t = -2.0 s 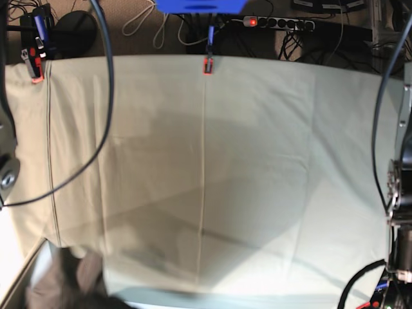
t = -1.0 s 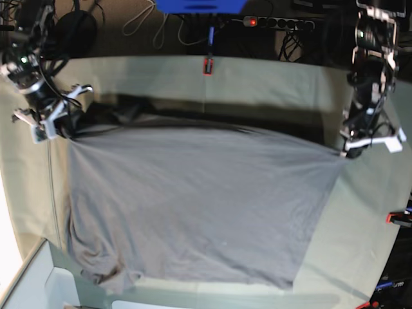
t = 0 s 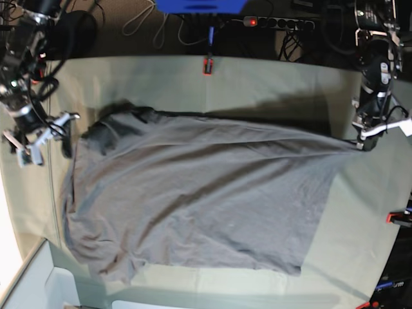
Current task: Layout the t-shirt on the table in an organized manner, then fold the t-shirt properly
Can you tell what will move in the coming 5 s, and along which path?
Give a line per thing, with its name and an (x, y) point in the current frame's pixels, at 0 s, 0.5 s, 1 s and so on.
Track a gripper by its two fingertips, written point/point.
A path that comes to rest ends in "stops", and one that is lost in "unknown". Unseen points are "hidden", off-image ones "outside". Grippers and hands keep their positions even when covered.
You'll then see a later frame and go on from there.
grey t-shirt: (192, 191) (192, 191) (192, 191) (191, 188) (193, 182) (198, 169) (203, 156) (203, 153) (201, 173) (200, 179) (197, 180)
robot's left gripper: (368, 148)/(367, 148) (362, 152)/(362, 152) (363, 151)/(362, 152) (363, 151)/(362, 152) (361, 141)/(360, 141) (383, 129)/(383, 129) (387, 110)/(387, 110) (387, 104)/(386, 105) (391, 133)/(390, 134) (371, 182)/(371, 183) (359, 180)/(351, 192)
robot's right gripper: (68, 156)/(44, 161) (90, 131)/(64, 137) (112, 128)/(87, 134) (97, 130)/(96, 130) (76, 96)/(75, 96) (74, 68)/(73, 69) (80, 45)/(79, 46) (77, 49)/(76, 50) (66, 106)/(65, 106) (79, 160)/(78, 160) (81, 167)/(73, 168)

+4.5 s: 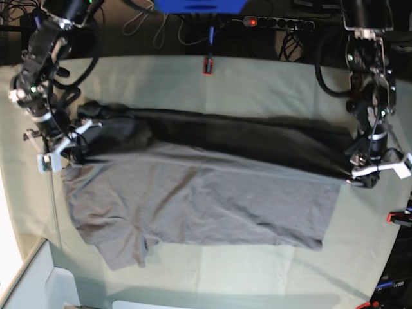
grey t-shirt: (200, 179) (197, 180) (196, 181) (196, 181) (196, 181) (197, 180) (194, 169) (196, 150) (196, 150) (195, 149) (194, 145)
robot's left gripper: (371, 182)/(371, 183) (359, 180)/(351, 192) (366, 135)/(357, 150) (362, 140)/(353, 155) (352, 145)/(349, 150) (352, 145)/(352, 146) (364, 127)/(363, 127) (367, 98)/(366, 99) (373, 121)/(372, 122) (367, 92)/(367, 93) (370, 76)/(362, 88)
robot's right gripper: (79, 160)/(78, 160) (81, 167)/(73, 168) (71, 126)/(56, 127) (78, 116)/(62, 117) (83, 110)/(68, 111) (79, 108)/(73, 109) (50, 106)/(48, 107) (49, 91)/(47, 91) (39, 108)/(37, 109) (49, 84)/(48, 84) (49, 80)/(31, 84)

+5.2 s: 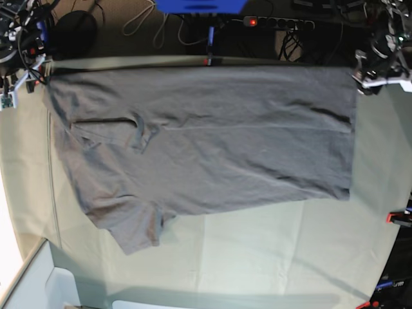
grey t-shirt: (194, 144) (194, 144) (194, 144) (194, 144) (194, 144) (194, 144) (194, 144) (194, 141) (194, 137) (194, 130) (196, 121)
robot's left gripper: (377, 76)/(368, 92) (372, 161)/(362, 179) (351, 186)/(335, 197) (359, 178)/(343, 187) (351, 180)/(342, 184) (350, 179)/(341, 183) (350, 178)/(341, 182) (343, 180)/(341, 181) (337, 179)/(336, 179) (343, 169)/(342, 170) (357, 165)/(357, 165)
robot's right gripper: (32, 91)/(13, 94) (38, 149)/(20, 149) (60, 166)/(42, 168) (73, 178)/(56, 179) (96, 191)/(81, 193) (81, 199)/(65, 199) (86, 190)/(70, 189) (82, 193)/(81, 193) (61, 180)/(60, 180) (61, 158)/(60, 157) (44, 150)/(43, 150)

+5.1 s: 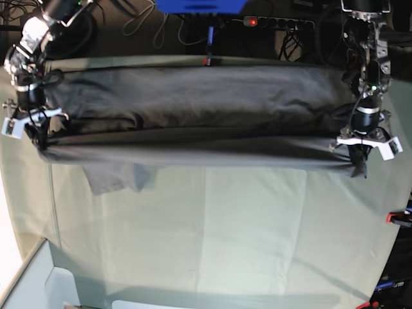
grey t-shirt: (196, 119) (194, 110) (192, 102) (192, 101) (192, 102) (193, 102) (195, 103) (198, 105) (201, 109) (202, 124) (201, 136)
robot's left gripper: (359, 164)/(358, 164) (356, 129)/(355, 129) (357, 110)/(356, 111) (356, 110)/(355, 111) (352, 106)/(346, 110) (352, 121)/(351, 121) (354, 135)/(353, 136) (356, 145)/(355, 145) (355, 149)/(354, 150) (360, 191)/(359, 191) (358, 184)/(357, 184)
robot's right gripper: (41, 146)/(40, 146) (38, 119)/(37, 119) (41, 108)/(40, 108) (53, 95)/(52, 95) (61, 87)/(51, 86) (33, 120)/(14, 118) (86, 163)/(68, 163) (103, 160)/(85, 162) (101, 162)/(100, 162) (83, 223)/(82, 223) (65, 210)/(64, 210)

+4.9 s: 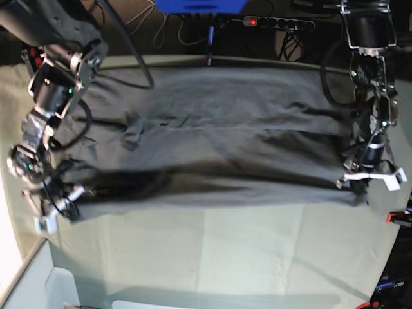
grey t-shirt: (201, 138) (202, 128) (202, 118) (199, 115) stops
robot's left gripper: (359, 191)/(358, 192) (356, 178)/(356, 178) (355, 170)/(355, 171) (350, 158)/(349, 159) (331, 149)/(330, 149) (326, 125)/(325, 124) (350, 138)/(339, 133) (360, 153)/(348, 149) (371, 131)/(360, 131) (358, 128)/(348, 130) (354, 134)/(354, 134)
robot's right gripper: (73, 216)/(72, 216) (61, 184)/(60, 184) (63, 134)/(63, 134) (69, 123)/(69, 123) (69, 124)/(68, 124) (69, 124)/(69, 124) (69, 124)/(68, 124) (76, 127)/(75, 127) (76, 126)/(76, 126) (77, 123)/(76, 123) (77, 123)/(76, 123)

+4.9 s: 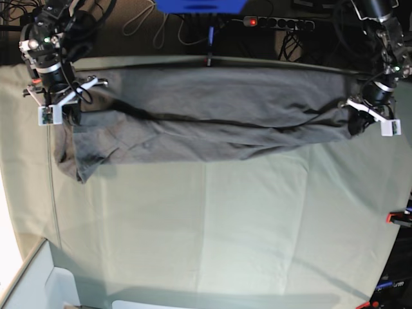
grey t-shirt: (198, 113) (204, 117) (206, 120) (202, 115) (201, 113) (200, 111) (199, 110) stops
robot's left gripper: (354, 132)/(353, 133) (363, 176)/(362, 176) (365, 200)/(365, 201) (361, 150)/(361, 150) (365, 127)/(365, 127) (361, 111)/(360, 111) (359, 103)/(359, 103) (359, 103)/(358, 103) (359, 103)/(358, 103) (366, 100)/(350, 104) (362, 92)/(347, 97)
robot's right gripper: (77, 123)/(76, 123) (75, 131)/(74, 131) (74, 136)/(73, 136) (65, 128)/(65, 128) (57, 120)/(57, 120) (61, 116)/(60, 116) (63, 98)/(62, 98) (66, 87)/(65, 87) (78, 76)/(77, 76) (84, 74)/(81, 74) (55, 77)/(42, 74)

